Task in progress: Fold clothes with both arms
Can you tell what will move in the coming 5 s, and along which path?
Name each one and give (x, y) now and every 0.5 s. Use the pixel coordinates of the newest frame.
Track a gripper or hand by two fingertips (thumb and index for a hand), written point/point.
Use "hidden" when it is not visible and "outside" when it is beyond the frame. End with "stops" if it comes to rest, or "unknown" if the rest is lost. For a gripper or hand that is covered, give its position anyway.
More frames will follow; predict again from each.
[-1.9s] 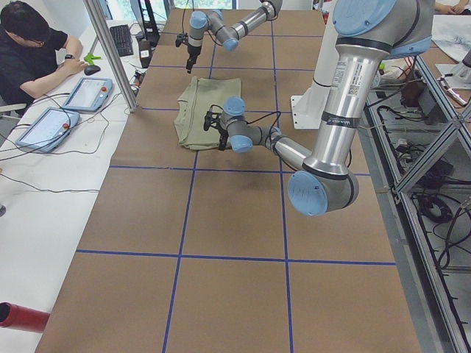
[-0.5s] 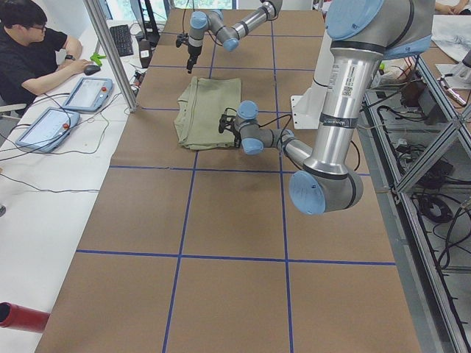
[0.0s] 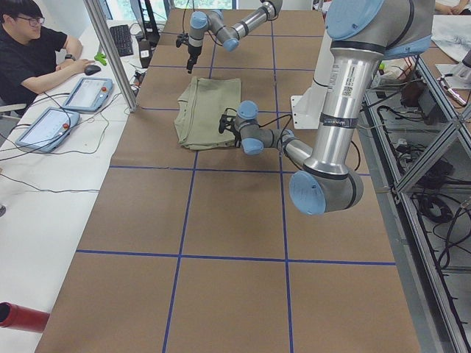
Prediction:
olive green shirt: (209, 113) (207, 116) (203, 123) (195, 131) (190, 136) stops
human hand on the left: (88, 63)/(95, 61) (86, 56)/(93, 52) (80, 52)/(87, 49) (77, 51)/(83, 49) (72, 57)/(77, 56) (62, 66)/(65, 69) (57, 70)/(58, 75) (56, 69)/(57, 75) (56, 68)/(55, 74) (57, 65)/(56, 72) (58, 62)/(57, 69)
human hand on the right: (62, 64)/(57, 68) (58, 64)/(57, 69) (49, 66)/(52, 73) (45, 68)/(49, 76) (46, 69)/(50, 77) (46, 69)/(50, 76) (46, 68)/(50, 76) (45, 68)/(48, 75) (44, 66)/(47, 74) (45, 65)/(47, 72) (47, 63)/(48, 70)
robot's left gripper: (236, 143)/(237, 141) (233, 146)/(233, 146) (202, 158)/(202, 158) (160, 166)/(160, 165) (141, 165)/(143, 163) (139, 167)/(151, 155) (141, 168)/(154, 156) stops
robot's right gripper: (190, 74)/(195, 65) (190, 74)/(195, 65) (190, 74)/(194, 65) (190, 74)/(194, 65) (189, 76)/(194, 67) (190, 92)/(194, 83) (191, 107)/(195, 99) (195, 111)/(197, 103) (195, 111)/(197, 105) stops

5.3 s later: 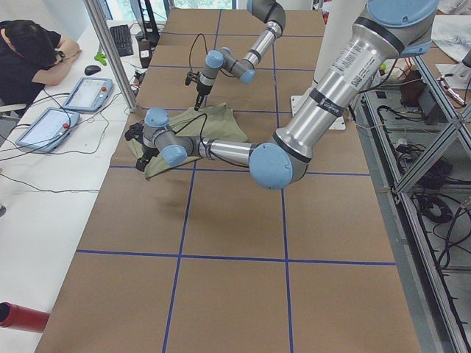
olive green shirt: (190, 138) (198, 131) (206, 125) (212, 118) (218, 112) stops
human hand on the left: (59, 60)/(57, 67) outside outside outside outside outside outside outside outside outside (82, 57)/(89, 54)
robot's right gripper: (196, 111)/(197, 108) (198, 107)/(198, 107) (218, 96)/(218, 96) (235, 83)/(235, 83) (240, 85)/(240, 83) (231, 86)/(232, 78) (228, 98)/(227, 86) (232, 100)/(231, 87) (235, 99)/(234, 86) (236, 93)/(233, 79) (235, 89)/(233, 76)

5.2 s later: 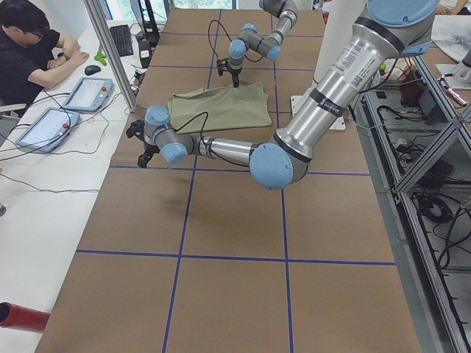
human hand on the left: (82, 57)/(89, 54) (74, 59)/(76, 54) (73, 59)/(73, 55) (72, 60)/(71, 55) stops
human hand on the right: (52, 62)/(49, 68) (60, 63)/(57, 68) stops
robot's left gripper: (144, 167)/(157, 153) (144, 166)/(157, 153) (144, 163)/(156, 150) (146, 159)/(159, 145) (149, 160)/(161, 146) (149, 160)/(162, 147) (155, 158)/(167, 144) (181, 145)/(187, 128) (235, 131)/(235, 112) (264, 123)/(259, 106) (269, 118)/(264, 103)
robot's right gripper: (235, 86)/(232, 73) (234, 78)/(231, 65) (220, 84)/(218, 72) (206, 91)/(205, 80) (207, 95)/(206, 83) (207, 90)/(205, 78) (203, 81)/(201, 69) (207, 80)/(208, 71) (230, 67)/(234, 65) (239, 71)/(244, 70) (240, 72)/(245, 71)

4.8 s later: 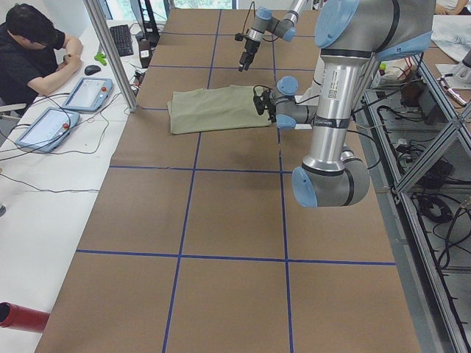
robot's left gripper: (269, 119)/(263, 103) (267, 120)/(262, 106) (267, 124)/(261, 110) (268, 125)/(262, 111) (268, 126)/(263, 114) (268, 127)/(263, 114) (268, 124)/(264, 113) (267, 122)/(264, 115) (266, 115)/(266, 115) (266, 110)/(266, 109) (266, 108)/(266, 107)
robot's right gripper: (240, 72)/(245, 71) (240, 72)/(245, 71) (240, 72)/(245, 71) (240, 72)/(245, 71) (240, 72)/(245, 71) (240, 72)/(245, 71) (240, 72)/(245, 71) (241, 73)/(246, 72) (245, 75)/(254, 73) (252, 87)/(261, 84) (253, 91)/(262, 88)

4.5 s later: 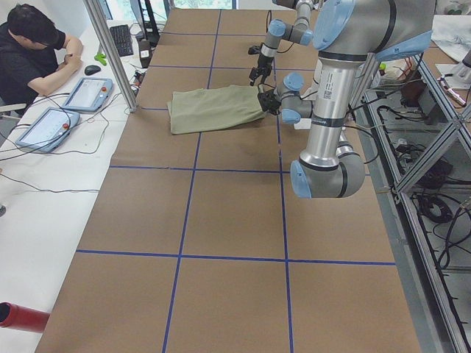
olive green shirt: (217, 109) (217, 109) (217, 109) (217, 109) (218, 109) (221, 107) (225, 105) (227, 105) (228, 108) stops
robot's left gripper: (266, 110)/(266, 109) (266, 108)/(266, 107) (266, 108)/(266, 107) (266, 108)/(266, 107) (266, 108)/(266, 107) (266, 108)/(266, 107) (269, 100)/(268, 99) (276, 81)/(276, 81) (261, 89)/(261, 88) (233, 101)/(233, 101) (221, 113)/(221, 113)
robot's right gripper: (251, 86)/(261, 84) (253, 91)/(262, 88) (253, 93)/(263, 89) (253, 94)/(263, 90) (253, 94)/(260, 92) (254, 94)/(255, 94) (255, 87)/(255, 87) (266, 64)/(267, 64) (256, 70)/(257, 70) (236, 76)/(236, 76) (220, 90)/(221, 90)

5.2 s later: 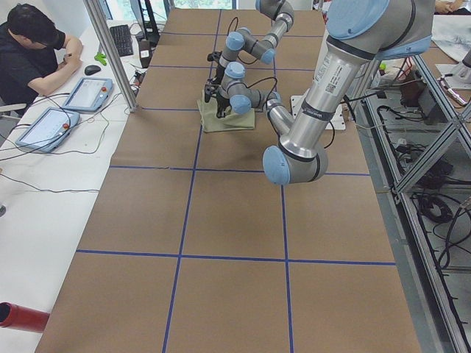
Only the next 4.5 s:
robot's left gripper: (219, 116)/(219, 115) (210, 118)/(210, 118) (208, 119)/(208, 118) (204, 123)/(206, 112) (197, 128)/(202, 113) (197, 128)/(201, 113) (197, 127)/(201, 113) (203, 126)/(206, 112) (214, 128)/(217, 114) (208, 131)/(210, 119)
robot's right gripper: (216, 92)/(217, 92) (210, 92)/(211, 91) (209, 92)/(210, 92) (205, 90)/(212, 86) (219, 97)/(225, 89) (219, 104)/(222, 94) (201, 100)/(205, 89) (181, 83)/(185, 72) (179, 78)/(182, 68) (179, 78)/(183, 67)

